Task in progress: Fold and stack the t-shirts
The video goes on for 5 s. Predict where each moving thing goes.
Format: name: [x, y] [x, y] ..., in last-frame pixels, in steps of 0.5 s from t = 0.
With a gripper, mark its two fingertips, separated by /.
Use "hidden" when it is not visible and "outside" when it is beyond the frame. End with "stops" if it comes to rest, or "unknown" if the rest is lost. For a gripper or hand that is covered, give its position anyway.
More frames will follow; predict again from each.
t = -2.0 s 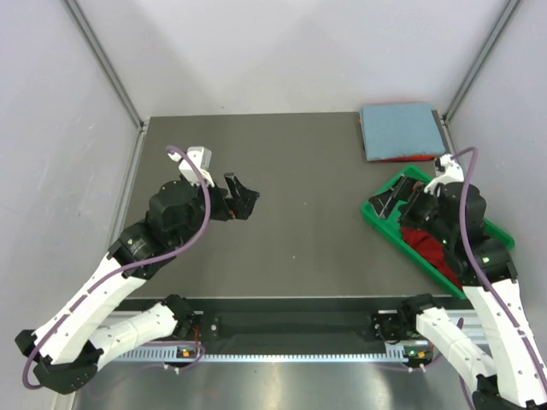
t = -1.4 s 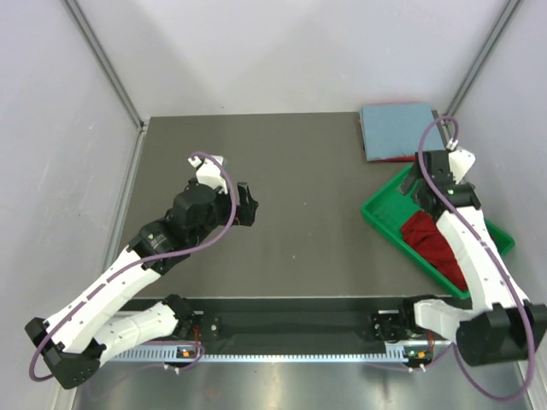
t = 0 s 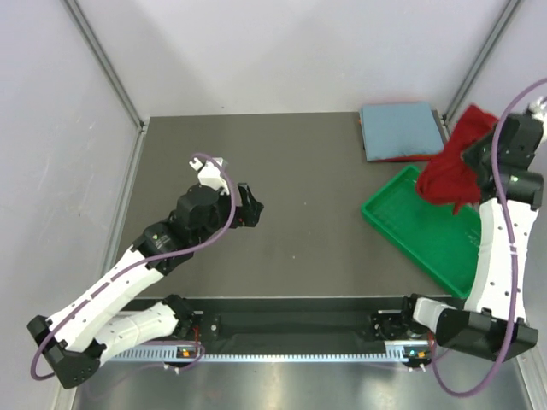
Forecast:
red t-shirt: [456, 160] [344, 150] [280, 211] [278, 209] [276, 209] [276, 209] [276, 209] [275, 208] [273, 170] [269, 134] [274, 174]
robot's left gripper: [234, 204]/[262, 205] [221, 205]/[249, 204] [213, 208]/[242, 205] [238, 216]/[261, 213] [226, 237]/[241, 230] [228, 240]/[241, 234] [234, 231]/[236, 230] [229, 216]/[229, 216] [211, 150]/[211, 150] [163, 115]/[163, 115] [189, 172]/[189, 172]
robot's right gripper: [471, 153]/[472, 154] [346, 127]/[347, 127] [293, 190]/[312, 191] [326, 201]/[337, 202] [322, 209]/[331, 210] [323, 217]/[332, 218] [311, 229]/[325, 230] [304, 226]/[315, 228] [322, 169]/[322, 169] [363, 129]/[363, 129] [344, 160]/[344, 160]

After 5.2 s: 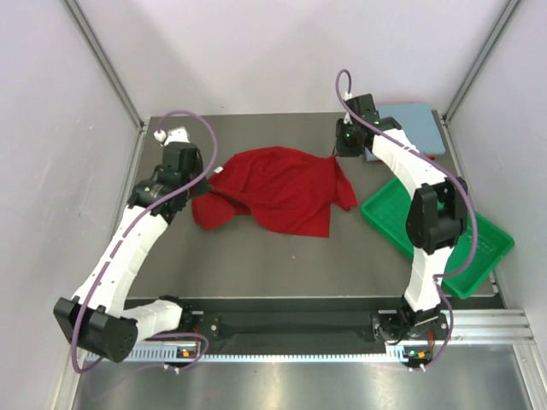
robot's left gripper: [203, 183]/[203, 183] [213, 200]/[213, 200] [215, 199]/[215, 199] [216, 199]/[216, 199] [216, 200]/[216, 200] [216, 200]/[216, 200] [241, 213]/[241, 213] [228, 206]/[237, 205] [210, 242]/[219, 237] [214, 246]/[222, 240] [214, 237]/[214, 237]
robot's right gripper: [334, 155]/[340, 155] [336, 200]/[345, 204] [325, 227]/[332, 232] [328, 231]/[333, 236] [327, 232]/[332, 237] [338, 234]/[338, 234] [369, 206]/[369, 206] [377, 205]/[377, 205] [375, 203]/[375, 203] stops

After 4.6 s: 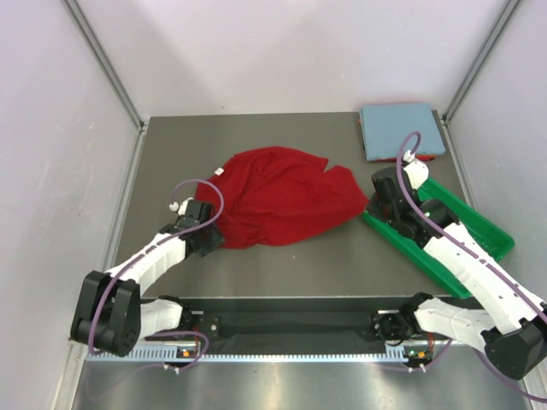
red t-shirt: [279, 197] [282, 198] [285, 201] stops
robot's left gripper: [214, 248]/[222, 242] [209, 218]/[209, 218] [204, 221]/[204, 221] [226, 207]/[229, 207] [208, 216]/[220, 213] [222, 228]/[232, 222] [241, 223]/[250, 220] [217, 218]/[226, 213] [212, 233]/[219, 229] [212, 236]/[216, 234] [203, 235]/[210, 231]
robot's right gripper: [373, 203]/[373, 203] [376, 203]/[376, 203] [396, 200]/[396, 200] [413, 199]/[413, 199] [407, 198]/[407, 198] [401, 198]/[401, 198] [398, 200]/[398, 200] [394, 198]/[394, 198] [388, 202]/[388, 202] [387, 202]/[387, 202] [384, 205]/[384, 205]

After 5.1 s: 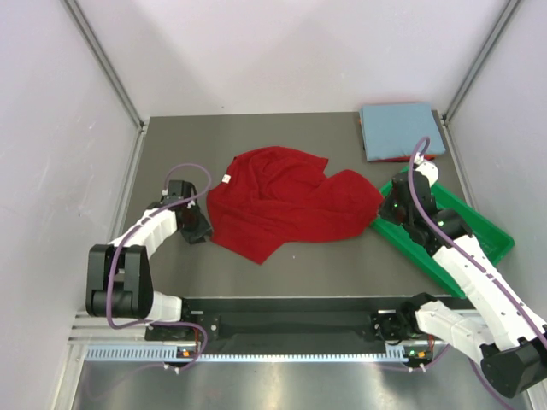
robot's left gripper: [205, 240]/[212, 236] [209, 244]/[214, 240] [208, 241]/[214, 238] [208, 238]/[214, 234] [208, 237]/[214, 233] [212, 233]/[212, 233] [198, 217]/[198, 217] [201, 230]/[211, 225] [207, 242]/[215, 238] [208, 239]/[215, 235] [211, 234]/[216, 232]
robot's right gripper: [383, 205]/[383, 205] [384, 204]/[384, 204] [384, 204]/[384, 204] [384, 204]/[384, 204] [384, 204]/[384, 204] [384, 204]/[384, 204] [382, 206]/[382, 206] [378, 204]/[378, 204] [373, 202]/[373, 202] [370, 200]/[370, 200] [369, 200]/[369, 200]

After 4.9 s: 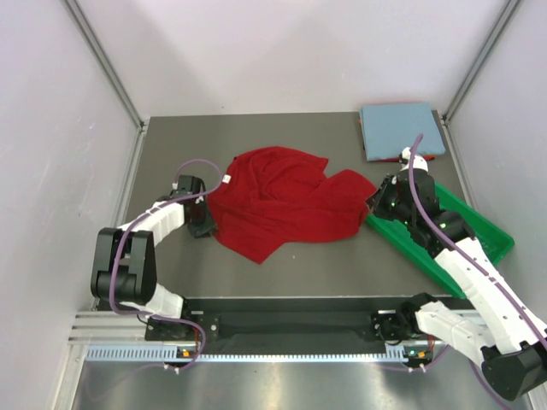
red t-shirt: [285, 202] [285, 202] [284, 194] [263, 174] [254, 214] [267, 212] [259, 167] [261, 153] [234, 200] [226, 224] [249, 170]
robot's left gripper: [210, 235]/[216, 232] [215, 232]/[215, 232] [205, 210]/[205, 210] [159, 119]/[159, 119] [101, 154]/[101, 154] [169, 121]/[169, 121] [105, 62]/[105, 62] [140, 166]/[140, 166] [78, 135]/[78, 135] [87, 91]/[87, 91] [128, 69]/[128, 69]
robot's right gripper: [369, 200]/[369, 200] [369, 200]/[369, 200] [370, 197]/[370, 197] [374, 154]/[374, 154] [420, 181]/[420, 181] [329, 97]/[329, 97] [382, 32]/[382, 32] [371, 171]/[371, 171] [396, 177]/[396, 177] [386, 136]/[386, 136] [335, 47]/[335, 47]

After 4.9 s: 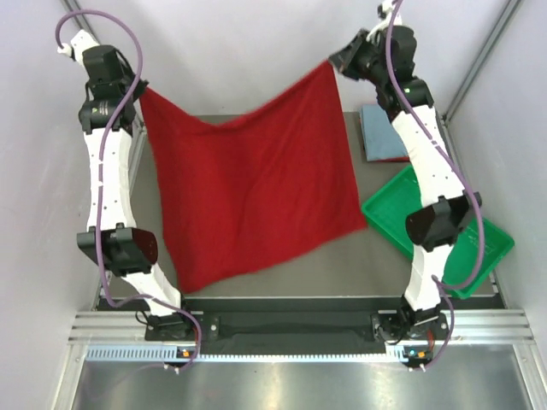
red t-shirt: [253, 181] [219, 100] [250, 164] [257, 188] [257, 193] [257, 190] [257, 187] stops
robot's left gripper: [134, 79]/[134, 79] [84, 50]/[84, 50] [153, 194]/[153, 194] [154, 234]/[154, 234] [158, 214]/[158, 214] [161, 197]/[161, 197] [164, 186]/[164, 186] [166, 184]/[166, 184] [167, 175]/[167, 175] [172, 173]/[172, 173] [170, 170]/[174, 167]
robot's right gripper: [332, 58]/[332, 58] [369, 55]/[369, 55] [356, 196]/[356, 196] [362, 228]/[362, 228] [360, 226]/[360, 226] [357, 213]/[357, 213] [358, 205]/[358, 205] [360, 206]/[360, 206] [362, 202]/[362, 202] [362, 200]/[362, 200] [361, 194]/[364, 195]

